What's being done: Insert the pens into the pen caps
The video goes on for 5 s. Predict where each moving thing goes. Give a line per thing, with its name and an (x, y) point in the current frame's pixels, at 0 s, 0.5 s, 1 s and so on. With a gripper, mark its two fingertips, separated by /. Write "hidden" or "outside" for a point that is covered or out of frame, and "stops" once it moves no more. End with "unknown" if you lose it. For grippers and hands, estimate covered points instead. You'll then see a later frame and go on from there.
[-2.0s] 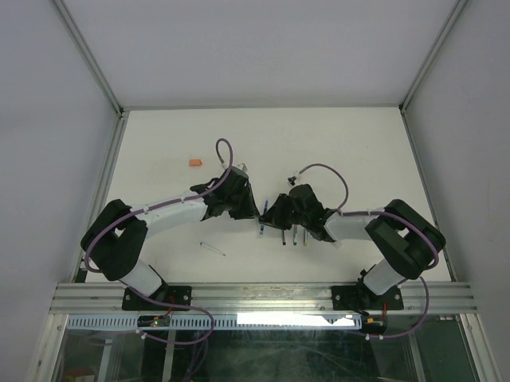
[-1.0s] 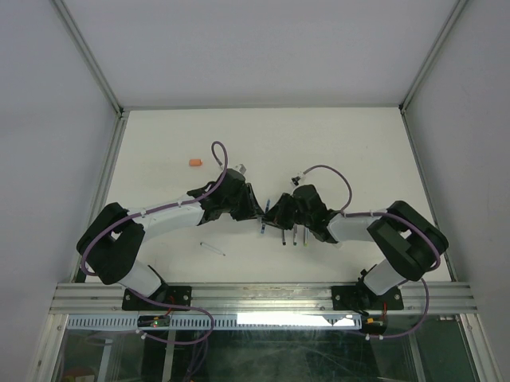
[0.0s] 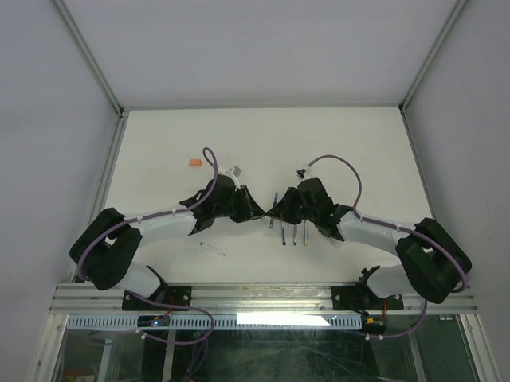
blue pen: (274, 210) (275, 203) (284, 206) (294, 205) (301, 207) (307, 208) (307, 208) (297, 211) (282, 212) (275, 211) (274, 210)
robot's left gripper: (262, 215)/(265, 214) (263, 211)/(266, 209) (257, 210)/(261, 207) (253, 198)/(263, 194) (260, 208)/(272, 206) (261, 210)/(271, 209) (262, 213)/(266, 213) (254, 215)/(257, 215) (258, 211)/(261, 210) (265, 210)/(269, 209) (266, 210)/(270, 208)
robot's right gripper: (268, 214)/(268, 214) (268, 204)/(269, 204) (279, 209)/(280, 209) (290, 209)/(291, 209) (298, 209)/(298, 209) (303, 211)/(303, 211) (303, 211)/(303, 212) (293, 214)/(294, 214) (277, 217)/(278, 217) (269, 214)/(269, 214) (268, 213)/(269, 213)

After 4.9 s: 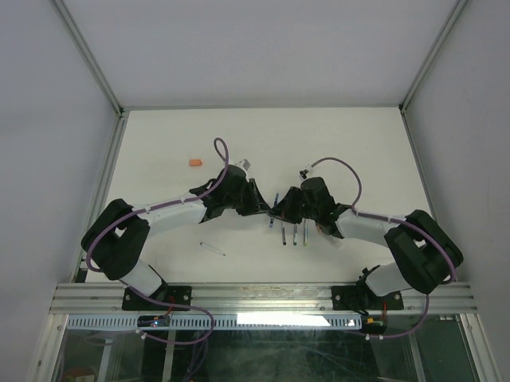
blue pen: (274, 210) (276, 208) (277, 206) (277, 198) (282, 189) (286, 176) (296, 186) (299, 194) (301, 198) stops
clear pen cap: (267, 211) (268, 209) (269, 207) (270, 200) (267, 192) hidden (260, 195) stops
robot's left gripper: (266, 210)/(270, 209) (267, 209)/(270, 208) (269, 208)/(271, 207) (268, 198)/(270, 197) (264, 193)/(265, 191) (262, 183)/(263, 181) (252, 182)/(256, 179) (246, 187)/(254, 184) (253, 196)/(264, 194) (255, 196)/(265, 194) (256, 198)/(261, 197)
robot's right gripper: (268, 213)/(269, 213) (269, 212)/(270, 212) (271, 211)/(271, 211) (271, 201)/(271, 201) (275, 195)/(276, 195) (277, 176)/(277, 176) (291, 188)/(291, 188) (294, 197)/(294, 197) (297, 201)/(297, 201) (299, 201)/(299, 201) (300, 203)/(301, 203)

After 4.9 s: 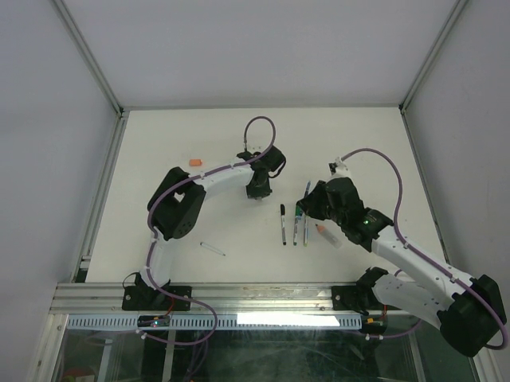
blue pen: (304, 201) (302, 204) (289, 221) (282, 239) (280, 249) (276, 254) (272, 251) (268, 248) (266, 245) (270, 245) (274, 246)
clear pen cap: (260, 197) (254, 204) (254, 215) (256, 217) (260, 217) (263, 218) stops
robot's left gripper: (256, 198)/(261, 197) (252, 205)/(255, 204) (252, 216)/(255, 215) (254, 217)/(257, 217) (258, 218)/(261, 217) (261, 218)/(264, 217) stops
robot's right gripper: (300, 203)/(301, 203) (298, 206)/(298, 206) (284, 224)/(284, 224) (278, 242)/(278, 242) (277, 255)/(277, 255) (271, 261)/(272, 261) (267, 255)/(267, 255) (261, 253)/(262, 253) (261, 248)/(261, 249) (266, 249)/(266, 249) (269, 250)/(269, 250)

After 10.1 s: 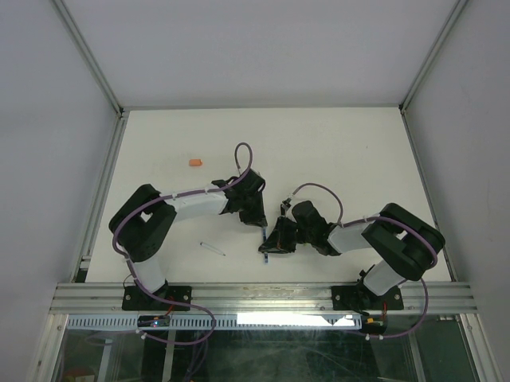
blue pen: (265, 245) (265, 245) (265, 238) (267, 208) (272, 189) (271, 182) (268, 178) (265, 174) (264, 162) (263, 142) (261, 137)
clear pen cap: (264, 227) (264, 226) (264, 220) (267, 188) (272, 166) (271, 158) (267, 154) (263, 150) (261, 138) (258, 119) (256, 114)
robot's left gripper: (263, 224)/(266, 224) (263, 225)/(265, 224) (263, 221)/(266, 221) (264, 198)/(271, 197) (249, 169)/(262, 168) (250, 151)/(267, 151) (260, 150)/(271, 152) (268, 153)/(270, 153) (265, 136)/(267, 136) (268, 117)/(270, 118) (260, 102)/(262, 102)
robot's right gripper: (260, 249)/(261, 249) (261, 249)/(261, 249) (261, 244)/(261, 244) (261, 209)/(262, 209) (268, 193)/(268, 193) (265, 187)/(265, 187) (259, 187)/(259, 187) (258, 187)/(259, 187) (258, 166)/(259, 165) (260, 145)/(261, 145) (256, 132)/(256, 131)

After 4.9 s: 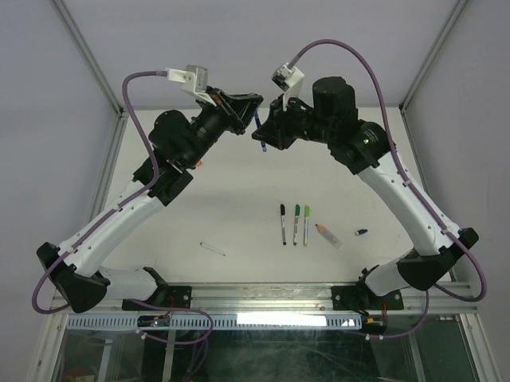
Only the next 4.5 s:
blue pen: (259, 128) (268, 164) (273, 182) (273, 200) (271, 216) (272, 228) stops
clear pen cap: (253, 105) (265, 140) (273, 159) (273, 177) hidden hidden hidden hidden (266, 210) (266, 210)
robot's left gripper: (262, 102)/(264, 102) (272, 138)/(274, 139) (269, 161)/(280, 164) (230, 162)/(246, 160) (213, 175)/(231, 172) (209, 183)/(228, 179) (206, 187)/(225, 183) (202, 193)/(222, 187) (199, 201)/(218, 194) (200, 197)/(220, 191)
robot's right gripper: (256, 130)/(257, 129) (263, 168)/(264, 168) (265, 190)/(265, 190) (274, 199)/(274, 199) (266, 223)/(266, 223) (273, 232)/(274, 232) (272, 232)/(276, 232) (269, 218)/(273, 217) (294, 207)/(299, 207) (313, 214)/(328, 215)

